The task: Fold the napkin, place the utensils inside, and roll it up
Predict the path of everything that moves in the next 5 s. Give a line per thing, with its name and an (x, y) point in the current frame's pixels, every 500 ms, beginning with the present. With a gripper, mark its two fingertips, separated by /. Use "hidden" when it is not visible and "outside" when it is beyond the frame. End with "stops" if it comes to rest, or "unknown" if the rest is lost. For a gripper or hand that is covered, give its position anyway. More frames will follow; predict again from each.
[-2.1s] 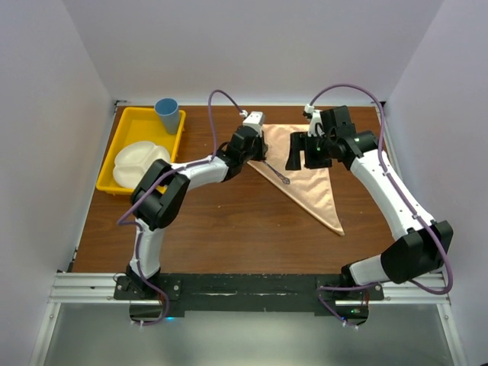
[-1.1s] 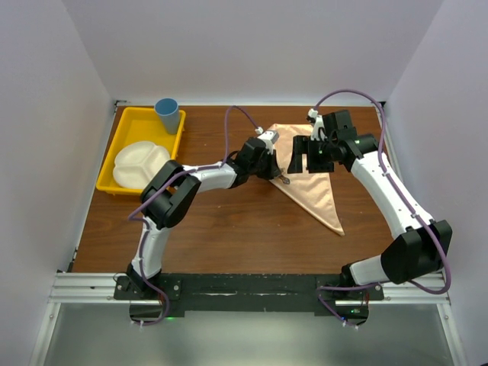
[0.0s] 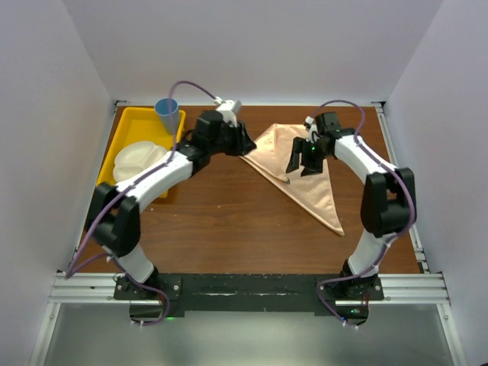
peach cloth napkin: (300, 169) (300, 169) (300, 169) (300, 169) (300, 169) (300, 169) (300, 169) (300, 169) (299, 168) (291, 162) (287, 159)
robot's left gripper: (249, 146)/(256, 147) (229, 153)/(237, 153) (229, 153)/(237, 153) (229, 153)/(237, 153) (229, 154)/(236, 154) (216, 168)/(226, 169) (208, 183)/(217, 185) (208, 182)/(218, 183) (208, 181)/(217, 183) (208, 183)/(217, 185) (206, 185)/(215, 186)
robot's right gripper: (287, 171)/(301, 174) (283, 173)/(292, 175) (281, 176)/(283, 176) (281, 178)/(282, 179) (280, 182)/(283, 183) (312, 174)/(332, 188) (330, 221)/(337, 239) (335, 225)/(337, 234) (339, 227)/(339, 227) (306, 167)/(306, 167) (280, 150)/(280, 150)

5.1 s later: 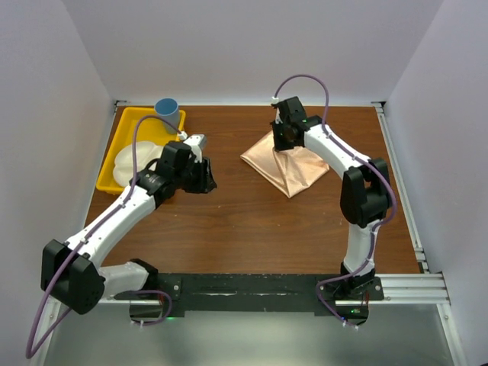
robot's left gripper: (206, 184)/(215, 185) (206, 184)/(215, 185) (209, 180)/(220, 181) (240, 144)/(251, 145) (249, 138)/(261, 139) (248, 143)/(261, 144) (249, 147)/(258, 147) (244, 146)/(257, 147) (250, 145)/(253, 145) (255, 145)/(255, 145) (249, 147)/(264, 148)
robot's right gripper: (276, 149)/(276, 149) (257, 148)/(257, 148) (246, 154)/(256, 152) (300, 138)/(318, 144) (307, 145)/(320, 150) (308, 145)/(320, 149) (312, 147)/(319, 150) (313, 146)/(320, 149) (316, 148)/(320, 150) (324, 152)/(326, 153) (320, 142)/(334, 147)

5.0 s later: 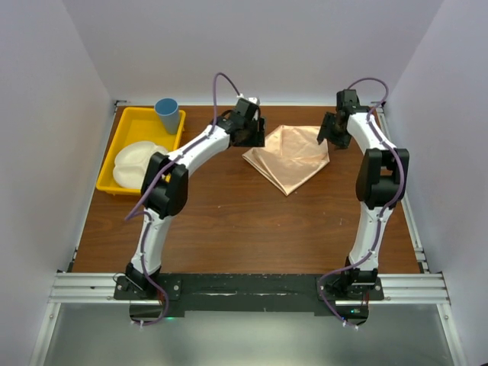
robot's left gripper: (248, 144)/(263, 145) (256, 150)/(266, 148) (252, 153)/(262, 150) (255, 152)/(261, 150) (264, 148)/(264, 148) (273, 136)/(273, 136) (288, 151)/(288, 151) (288, 149)/(288, 149) (276, 145)/(276, 145) (266, 154)/(280, 150) (254, 154)/(273, 151)
robot's right gripper: (320, 143)/(335, 148) (304, 147)/(318, 152) (303, 157)/(318, 162) (303, 156)/(318, 161) (307, 145)/(312, 148) (314, 145)/(319, 147) (309, 145)/(314, 148) (314, 153)/(318, 155) (325, 159)/(329, 161) (319, 148)/(326, 152) (312, 146)/(318, 149)

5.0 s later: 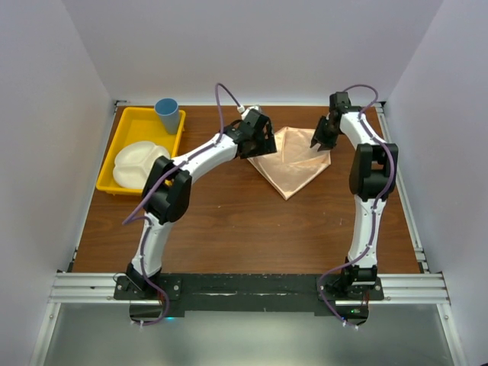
robot's left gripper: (254, 154)/(273, 151) (252, 154)/(267, 151) (253, 154)/(259, 154) (267, 151)/(267, 151) (274, 144)/(274, 144) (268, 149)/(269, 149) (257, 146)/(267, 147) (268, 152)/(272, 152) (260, 158)/(264, 159) (254, 156)/(264, 156) (252, 160)/(259, 159)
robot's right gripper: (312, 146)/(318, 149) (313, 147)/(319, 149) (314, 151)/(319, 153) (317, 157)/(320, 159) (327, 162)/(330, 164) (327, 162)/(330, 164) (322, 151)/(330, 155) (305, 158)/(312, 160) (314, 164)/(321, 167) (310, 162)/(321, 166) (310, 162)/(321, 166)

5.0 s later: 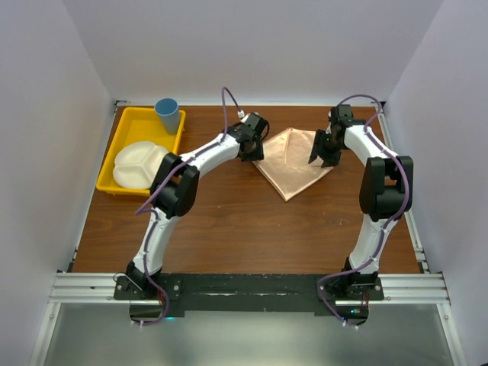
robot's left gripper: (253, 159)/(260, 159) (256, 161)/(258, 161) (258, 159)/(258, 159) (255, 154)/(255, 154) (252, 156)/(252, 156) (252, 156)/(252, 156) (236, 145)/(246, 145) (209, 165)/(218, 162) (211, 165)/(220, 162) (212, 168)/(220, 165) (211, 172)/(219, 169)
robot's right gripper: (310, 162)/(321, 166) (310, 162)/(321, 166) (309, 162)/(321, 166) (305, 161)/(316, 165) (312, 160)/(319, 163) (317, 164)/(325, 166) (277, 162)/(299, 157) (266, 180)/(282, 168) (265, 181)/(276, 172) (266, 181)/(278, 170) (268, 179)/(276, 171)

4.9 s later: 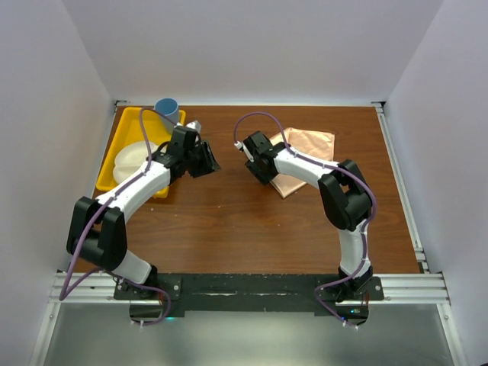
peach cloth napkin: (292, 159) (292, 159) (292, 159) (291, 159) (282, 162) (277, 166) (276, 167) (276, 167) (275, 169) (274, 170) (270, 173)
robot's left gripper: (211, 171)/(219, 168) (210, 172)/(219, 169) (208, 173)/(216, 170) (206, 173)/(214, 170) (224, 180)/(234, 174) (236, 178)/(247, 167) (244, 171)/(250, 164) (246, 173)/(246, 173) (244, 182)/(244, 182) (242, 183)/(242, 183) (234, 177)/(243, 173)
robot's right gripper: (267, 180)/(275, 172) (267, 182)/(278, 171) (269, 180)/(278, 170) (268, 178)/(272, 175) (261, 178)/(262, 178) (254, 184)/(254, 184) (253, 184)/(254, 184) (247, 192)/(260, 184) (250, 199)/(263, 188) (258, 190)/(262, 187) (248, 191)/(249, 190)

